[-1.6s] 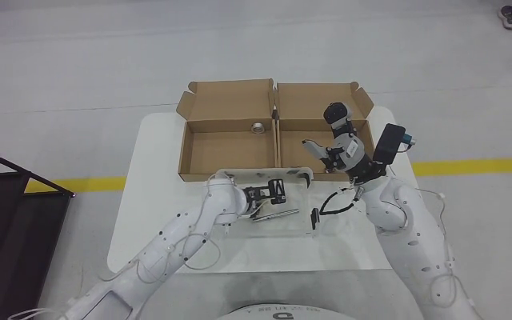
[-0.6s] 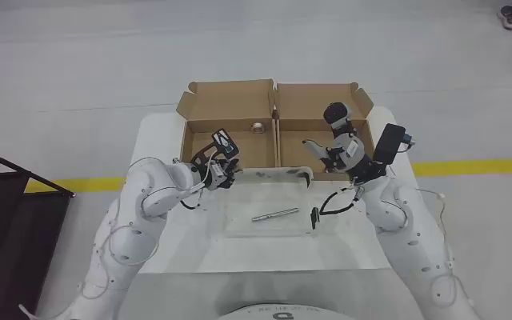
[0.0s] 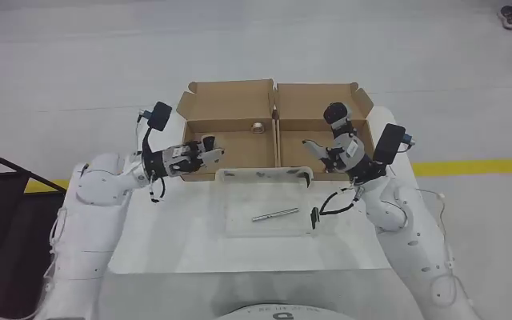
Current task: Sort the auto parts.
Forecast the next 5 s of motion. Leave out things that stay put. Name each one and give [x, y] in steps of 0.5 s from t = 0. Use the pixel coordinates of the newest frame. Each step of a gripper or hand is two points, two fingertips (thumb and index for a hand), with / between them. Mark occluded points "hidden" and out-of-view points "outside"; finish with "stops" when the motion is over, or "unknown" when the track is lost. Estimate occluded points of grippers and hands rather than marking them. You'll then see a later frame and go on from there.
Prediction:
metal bearing ring: [216, 148] [211, 146] [205, 145] [202, 144] [208, 149] [233, 147] [220, 129] [228, 126] [228, 130] [235, 131] [263, 140]
robot's left gripper: [222, 146]/[223, 150] [220, 140]/[219, 146] [200, 130]/[203, 140] [205, 140]/[208, 151] [209, 149]/[212, 159] [240, 149]/[239, 153] [223, 123]/[217, 122] [239, 123]/[241, 125] [226, 130]/[229, 130] [222, 130]/[233, 130] [214, 130]/[227, 135]

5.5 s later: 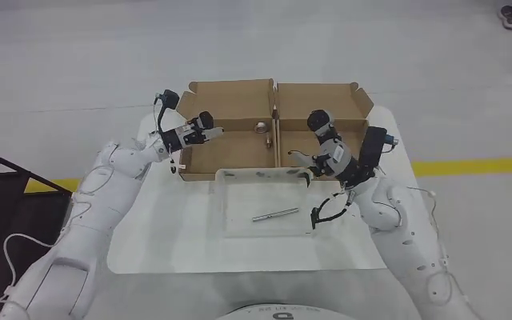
metal rod: [275, 215] [275, 215] [275, 215] [275, 215] [275, 215] [275, 215] [275, 214] [274, 212] [274, 211] [273, 204] [264, 192]
robot's left gripper: [210, 117]/[223, 130] [178, 113]/[191, 127] stops
robot's right gripper: [289, 159]/[313, 113] [278, 173]/[293, 127] [267, 192]/[284, 153] [267, 217]/[280, 176] [268, 220]/[275, 194] [262, 231]/[268, 202] [261, 222]/[266, 203] [259, 220]/[264, 202] [261, 218]/[265, 201] [260, 200]/[260, 199] [255, 185]/[255, 184]

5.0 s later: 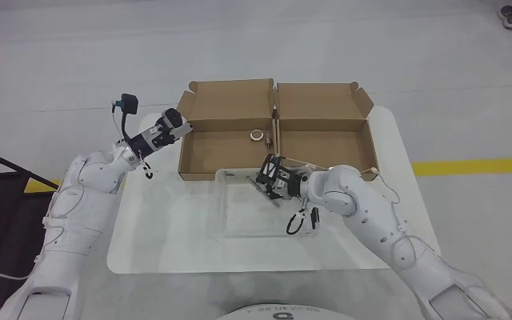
metal rod: [264, 192] [257, 194] [253, 194] [254, 194] [251, 198] [244, 209] [253, 203] [256, 201] stops
robot's right gripper: [255, 185]/[255, 184] [258, 184]/[259, 182] [249, 200]/[256, 184] [250, 201]/[256, 188] [254, 198]/[257, 191] [253, 190]/[253, 189] [244, 205]/[252, 187] [249, 203]/[256, 188] [251, 204]/[257, 190] [255, 206]/[261, 192] [256, 199]/[256, 197]

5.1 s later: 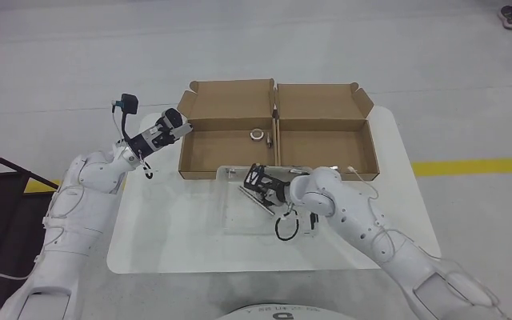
metal rod: [256, 200] [245, 211] [255, 203] [257, 200] [253, 204] [249, 207] [244, 212] [251, 205] [257, 202] [258, 200] [250, 206]
robot's right gripper: [255, 195]/[255, 195] [253, 193]/[254, 191] [250, 208]/[257, 193] [252, 207]/[257, 194] [255, 200]/[257, 197] [257, 195]/[257, 193] [248, 207]/[254, 191] [245, 210]/[253, 192] [248, 210]/[255, 195] [252, 201]/[254, 198] [254, 197]/[254, 197]

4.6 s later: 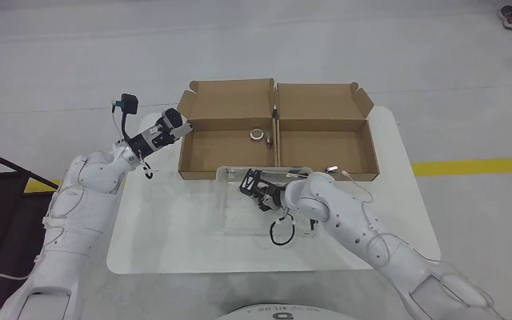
metal rod: [258, 200] [248, 208] [247, 208] [258, 199] [261, 196] [261, 196] [260, 194] [252, 205] [244, 213] [248, 211] [256, 203]
robot's right gripper: [253, 199]/[253, 198] [253, 197]/[253, 197] [248, 202]/[252, 193] [252, 203]/[258, 192] [256, 204]/[263, 191] [262, 204]/[267, 192] [262, 198]/[263, 197] [255, 189]/[255, 188] [260, 182]/[260, 181] [248, 204]/[260, 175] [249, 211]/[267, 177]

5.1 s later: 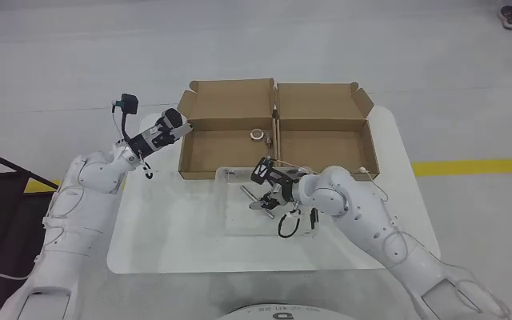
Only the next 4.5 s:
robot's right gripper: [249, 211]/[267, 179] [251, 211]/[265, 189] [249, 218]/[271, 183] [249, 218]/[271, 183] [258, 215]/[282, 182] [259, 216]/[274, 186] [254, 210]/[264, 190] [246, 205]/[257, 188] [243, 202]/[254, 188] [241, 203]/[250, 190]

